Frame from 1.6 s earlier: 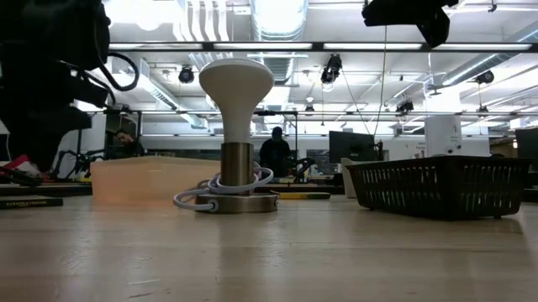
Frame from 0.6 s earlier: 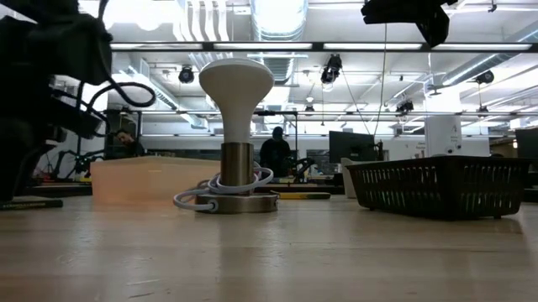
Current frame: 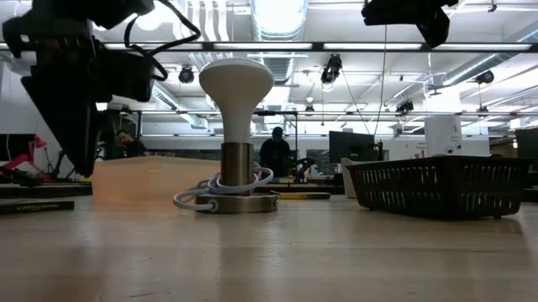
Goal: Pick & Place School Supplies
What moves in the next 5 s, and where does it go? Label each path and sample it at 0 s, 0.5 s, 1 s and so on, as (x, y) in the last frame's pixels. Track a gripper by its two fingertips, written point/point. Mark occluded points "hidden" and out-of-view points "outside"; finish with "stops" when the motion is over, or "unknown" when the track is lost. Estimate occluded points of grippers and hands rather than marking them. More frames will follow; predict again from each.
green and yellow Crayola crayon box: (19, 206) (19, 207) (26, 208) (46, 212) (52, 214) (74, 218) (87, 220) stops
robot's left gripper: (86, 169)/(80, 157) (43, 181)/(28, 183) (26, 199)/(12, 199) (52, 194)/(43, 186) (58, 194)/(49, 188) (84, 211)/(76, 203) (119, 134)/(111, 107) (160, 25)/outside (126, 69)/(140, 43) (9, 135)/(33, 97) outside
robot's right gripper: (361, 16)/(363, 22) (362, 17)/(363, 23) (362, 17)/(363, 23) (364, 26)/(366, 32) (363, 35)/(365, 41) (363, 32)/(364, 39) (366, 21)/(366, 29) (332, 14)/(332, 23) (237, 91)/(242, 97) (195, 120)/(201, 122) (182, 112)/(188, 116)

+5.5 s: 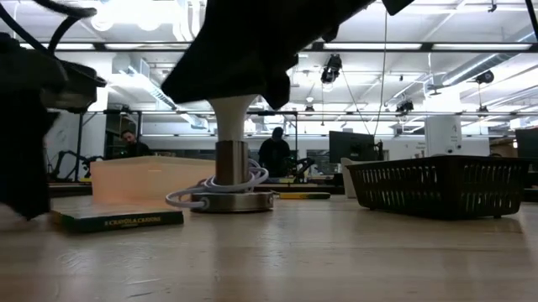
green and yellow Crayola crayon box: (112, 219) (124, 218) (131, 220) (130, 225) (117, 229) (122, 229) (139, 229) (156, 228) (172, 227) (187, 226) (174, 227)
robot's left gripper: (36, 211)/(46, 207) (93, 176)/(107, 167) (88, 201)/(96, 196) (60, 216)/(44, 206) (44, 169)/(60, 141) (10, 139)/(60, 112) outside/(47, 193) (28, 252)/(78, 229) (132, 234)/(160, 215) (133, 211)/(165, 186) (131, 210)/(165, 185)
robot's right gripper: (166, 91)/(173, 98) (158, 77)/(165, 85) (158, 78)/(165, 85) (158, 74)/(165, 82) (186, 104)/(191, 111) (220, 163)/(223, 166) (213, 163)/(217, 165) (210, 160)/(214, 162) (210, 160)/(214, 162) (258, 207)/(259, 206) (253, 225)/(255, 223)

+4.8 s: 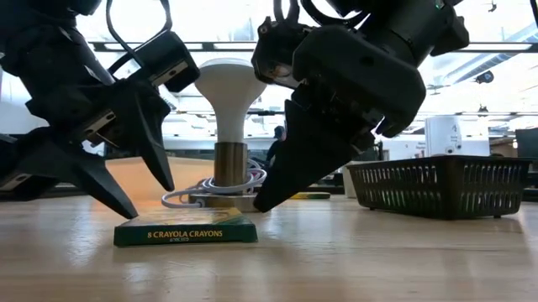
green and yellow Crayola crayon box: (187, 226) (155, 228) (150, 229) stops
robot's left gripper: (132, 210)/(166, 185) (131, 209)/(165, 185) (126, 233)/(161, 208) (131, 207)/(167, 181) (117, 217)/(154, 193) stops
robot's right gripper: (257, 207)/(259, 207) (237, 237)/(239, 236) (227, 230)/(230, 230) (225, 228)/(228, 228) (223, 206)/(227, 207) (212, 187)/(217, 188) (212, 188)/(217, 190) (209, 191)/(213, 193) (193, 174)/(198, 177) (206, 190)/(210, 193) (208, 112)/(210, 120)

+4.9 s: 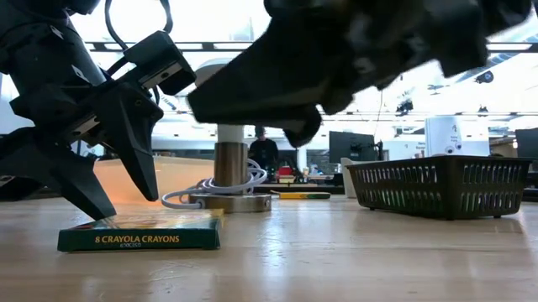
green and yellow Crayola crayon box: (147, 230) (147, 230) (147, 230) (143, 230) (143, 229) (147, 228) (149, 227) (151, 226) (158, 229) stops
robot's left gripper: (116, 219)/(152, 195) (116, 219)/(152, 195) (116, 218)/(152, 195) (117, 218)/(152, 195) (120, 215)/(156, 190) (118, 212)/(156, 187) (117, 212)/(155, 186) (125, 209)/(160, 184) (122, 209)/(159, 183) (102, 219)/(141, 195) (102, 219)/(141, 195)
robot's right gripper: (187, 109)/(191, 117) (219, 138)/(220, 143) (203, 172)/(206, 175) (216, 222)/(218, 222) (218, 232)/(221, 231) (224, 239)/(226, 239) (224, 239)/(227, 238) (226, 241)/(229, 240) (247, 259)/(249, 258) (239, 219)/(242, 219) (216, 180)/(220, 183)

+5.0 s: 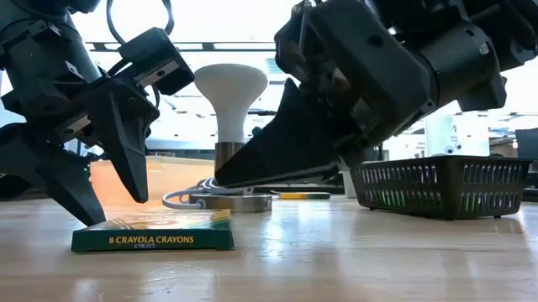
green and yellow Crayola crayon box: (158, 230) (158, 230) (144, 231) (143, 231) (145, 227) (147, 223) (149, 220) (151, 217) (152, 215) (154, 211) (157, 209)
robot's left gripper: (102, 219)/(141, 195) (104, 219)/(142, 195) (106, 219)/(144, 195) (106, 219)/(144, 195) (106, 219)/(144, 195) (110, 215)/(148, 190) (111, 214)/(149, 189) (129, 212)/(164, 188) (143, 207)/(175, 183) (155, 197)/(168, 187) (159, 195)/(168, 189)
robot's right gripper: (216, 180)/(220, 183) (221, 197)/(224, 199) (212, 215)/(215, 216) (185, 178)/(190, 181) (207, 219)/(211, 220) (217, 230)/(220, 230) (220, 234)/(224, 233) (221, 235)/(224, 234) (222, 236)/(225, 235) (222, 236)/(225, 235) (218, 226)/(221, 225)

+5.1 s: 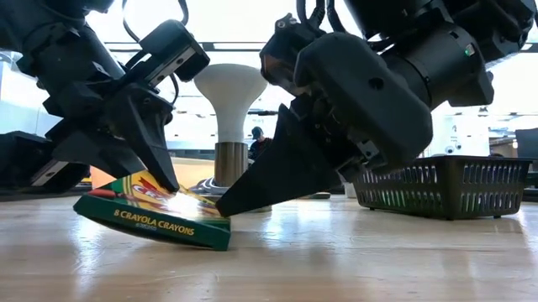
green and yellow Crayola crayon box: (157, 209) (156, 206) hidden hidden hidden (188, 34) (165, 95) (165, 135) (164, 172) hidden hidden
robot's left gripper: (161, 195)/(169, 188) (159, 189)/(168, 182) (177, 132)/(185, 124) (230, 3)/outside outside (172, 25)/(175, 21) (157, 78)/(161, 76) (164, 112)/(168, 110) (165, 154)/(168, 153) (167, 159)/(170, 158) (167, 166)/(171, 166)
robot's right gripper: (218, 213)/(221, 212) (256, 65)/(258, 70) (325, 8)/(325, 12) (347, 33)/(347, 35) (345, 27)/(346, 28) (343, 20)/(345, 22) (340, 24)/(342, 26) (336, 34)/(339, 36) (342, 54)/(345, 56) (345, 61)/(348, 62) (346, 64)/(349, 65)

